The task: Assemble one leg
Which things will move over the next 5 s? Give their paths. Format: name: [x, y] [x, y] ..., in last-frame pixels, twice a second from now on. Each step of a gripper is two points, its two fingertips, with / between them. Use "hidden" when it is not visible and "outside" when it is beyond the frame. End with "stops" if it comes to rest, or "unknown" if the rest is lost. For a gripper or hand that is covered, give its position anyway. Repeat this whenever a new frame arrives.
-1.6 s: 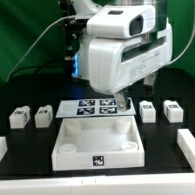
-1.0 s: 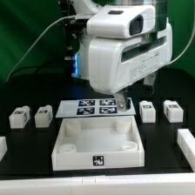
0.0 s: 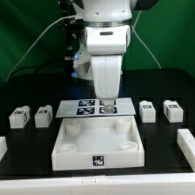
white square tabletop: [98, 144] [98, 144] [98, 144] [97, 144] [91, 147] [101, 148] [143, 153] [146, 156] stops
gripper: [109, 111]/[110, 98] [104, 120]/[105, 109] [99, 135]/[101, 122] [99, 131]/[100, 125] [99, 129]/[100, 128] [104, 129]/[104, 128] [140, 136]/[139, 134] [140, 139]/[139, 137] [139, 140]/[139, 136] [140, 146]/[137, 131] [140, 146]/[137, 131]

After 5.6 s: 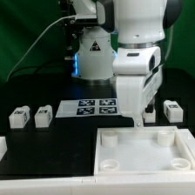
white tagged table leg: [173, 111] [173, 111] [173, 111] [173, 111] [173, 111] [173, 111] [173, 111] [175, 111] [177, 110] [177, 110] [183, 94]
gripper: [141, 126]/[149, 114] [168, 109]/[193, 102] [170, 109]/outside [166, 104]/[193, 100] [166, 106]/[193, 102] [163, 107]/[190, 106] [166, 109]/[192, 108] [172, 109]/[186, 109] [173, 109]/[185, 109] [173, 109]/[185, 109] [177, 92]/[191, 91]

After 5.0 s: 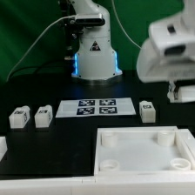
white tagged table leg: [183, 94] [184, 71] [185, 79] [187, 90] [185, 109] [181, 130] [182, 138] [186, 138] [184, 145] stops
gripper: [177, 92]/[191, 91] [175, 62]/[191, 61] [180, 69]/outside [176, 83]/[193, 80] [172, 93]/[192, 90] [168, 117]/[187, 114] [169, 125]/[186, 122] [175, 126]/[192, 123] [173, 134]/[190, 131] [167, 136]/outside [162, 137]/outside

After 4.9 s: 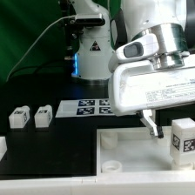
gripper: [162, 137]/outside [162, 137]/outside [159, 119]/outside [164, 128]/outside [168, 139]/outside [180, 136]/outside [175, 136]/outside [177, 131]/[189, 140] [177, 128]/[193, 143] [172, 131]/outside [159, 141]/outside

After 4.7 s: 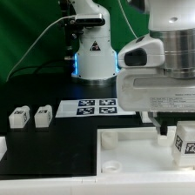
white tagged table leg: [187, 147] [182, 146] [182, 146] [183, 147] [184, 147] [184, 147] stops
gripper: [169, 134]/outside [168, 140]/outside [171, 137]/[190, 141] [176, 134]/[183, 143] [177, 131]/outside [167, 136]/outside [173, 139]/outside [175, 137]/[193, 140] [185, 136]/[192, 145] [180, 136]/outside [169, 141]/outside

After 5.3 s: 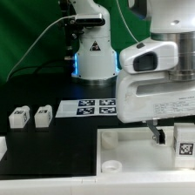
gripper: [165, 142]/outside [173, 141]/outside [176, 139]/[193, 144] [179, 137]/[186, 146] [184, 137]/[184, 146] [176, 133]/outside [164, 138]/outside [167, 141]/outside [176, 139]/[193, 144] [182, 137]/[188, 147] [184, 137]/[183, 146]

